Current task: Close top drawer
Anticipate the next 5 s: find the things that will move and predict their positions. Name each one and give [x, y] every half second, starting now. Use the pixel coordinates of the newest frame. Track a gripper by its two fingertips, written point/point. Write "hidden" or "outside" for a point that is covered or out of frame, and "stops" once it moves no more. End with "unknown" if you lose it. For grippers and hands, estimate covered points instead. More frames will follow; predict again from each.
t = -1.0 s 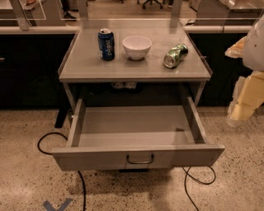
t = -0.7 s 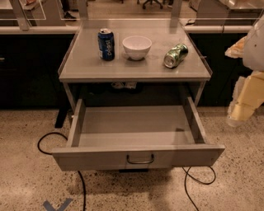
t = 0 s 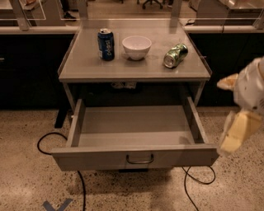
grey drawer with metal handle: [137, 134] [137, 134] [137, 134] [137, 134] [137, 134] [137, 130] [137, 119] [136, 118] [136, 114] [136, 109] [136, 99]
robot gripper with yellow fingers: [217, 84]/[223, 154] [206, 121]/[210, 184] [197, 143]/[203, 205] [194, 152]/[199, 209] [189, 156]/[191, 209] [186, 150]/[184, 203] [186, 138]/[177, 186] [186, 136]/[176, 183] [184, 131]/[175, 176] [180, 124]/[168, 163] [177, 115]/[164, 153]

